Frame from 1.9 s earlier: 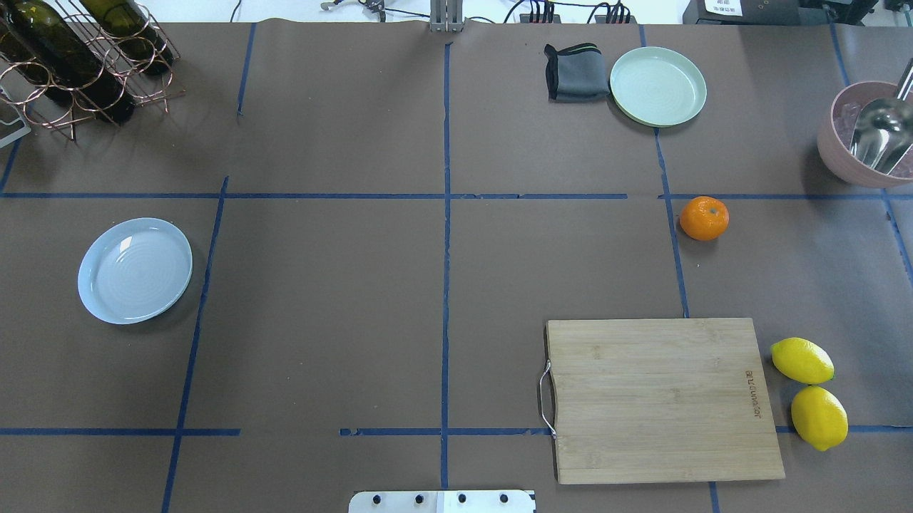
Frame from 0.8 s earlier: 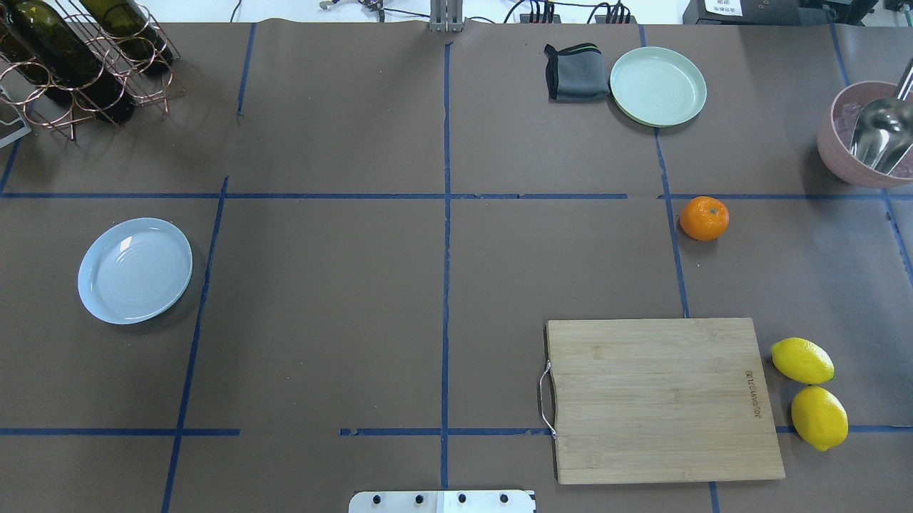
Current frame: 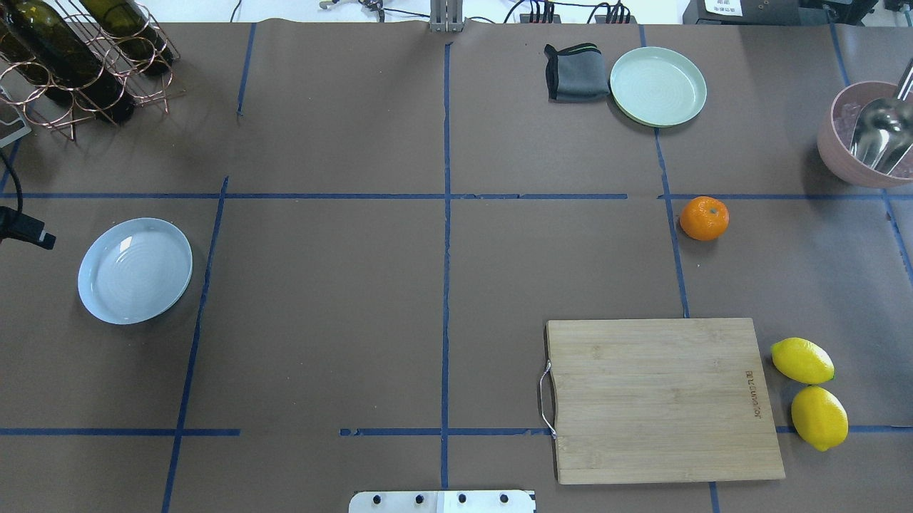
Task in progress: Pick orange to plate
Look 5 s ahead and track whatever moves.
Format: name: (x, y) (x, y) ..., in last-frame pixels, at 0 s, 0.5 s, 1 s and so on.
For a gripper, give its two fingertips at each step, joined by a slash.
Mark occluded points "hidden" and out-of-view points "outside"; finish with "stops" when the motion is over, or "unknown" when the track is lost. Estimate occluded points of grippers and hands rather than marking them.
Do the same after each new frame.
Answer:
light blue plate: (135, 271) (135, 271) (135, 271) (135, 271) (135, 271) (183, 267) (272, 260) (361, 253) (440, 262) (451, 271) (458, 272)
robot's left gripper: outside/(46, 239) (34, 256)/(80, 261) (51, 266)/(91, 271) (62, 270)/(89, 274) (69, 271)/(96, 275) (95, 267)/(98, 267) (173, 232)/(174, 232) (308, 238)/(309, 238) (387, 259)/(388, 259) (401, 267)/(403, 267) (397, 258)/(427, 255)
robot's right gripper: outside outside outside outside outside outside outside outside outside outside (833, 220)/(879, 213)

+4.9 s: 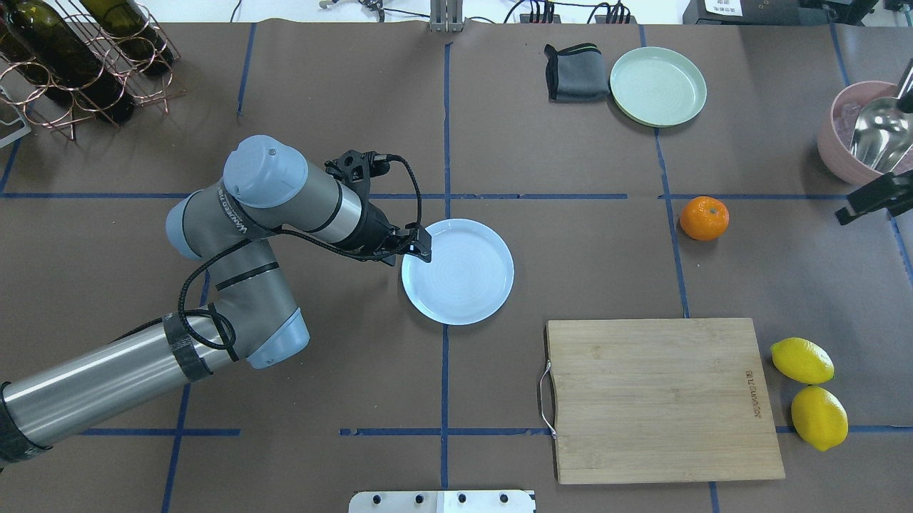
orange: (703, 218) (703, 218) (703, 218) (703, 218) (703, 218) (699, 216) (678, 204) (600, 224) (518, 246) (466, 262) (462, 268)
robot's left gripper: (399, 259)/(425, 257) (387, 255)/(429, 250) (384, 254)/(426, 250) (384, 255)/(426, 250) (384, 256)/(427, 252) (378, 242)/(422, 236) (280, 215)/(323, 217) (162, 202)/(202, 215) (124, 196)/(165, 208) stops
robot's right gripper: (847, 220)/(892, 211) (743, 218)/(792, 220) (700, 210)/(748, 215) (683, 213)/(730, 216) (678, 221)/(725, 224) (675, 224)/(713, 226) (652, 210)/(690, 214) (541, 215)/(579, 228) (456, 246)/(496, 262) (439, 258)/(478, 273) (436, 271)/(479, 286)

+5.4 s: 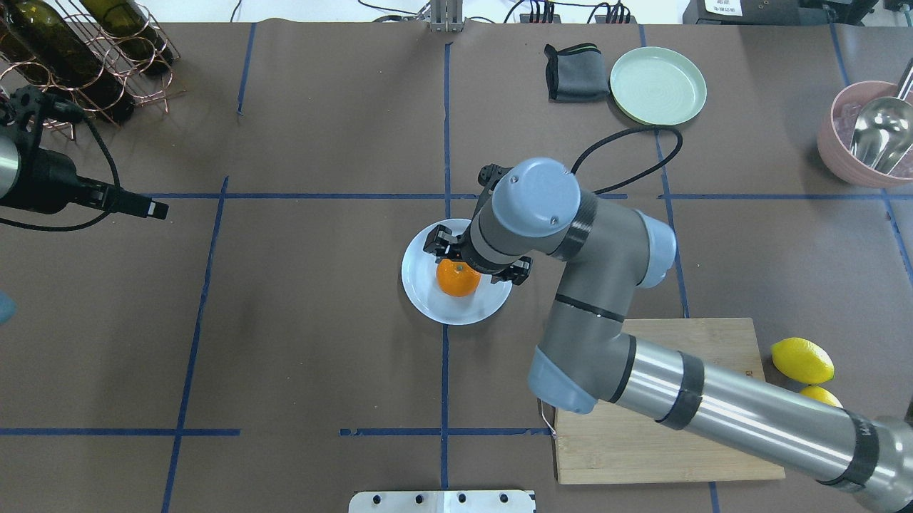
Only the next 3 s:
robot's left gripper: (123, 196)/(166, 208) (116, 197)/(158, 211) (1, 161)/(45, 187) outside outside outside outside
robot's right gripper: (442, 260)/(492, 279) (553, 242)/(608, 257) (745, 228)/(797, 227) (909, 217)/outside outside outside outside

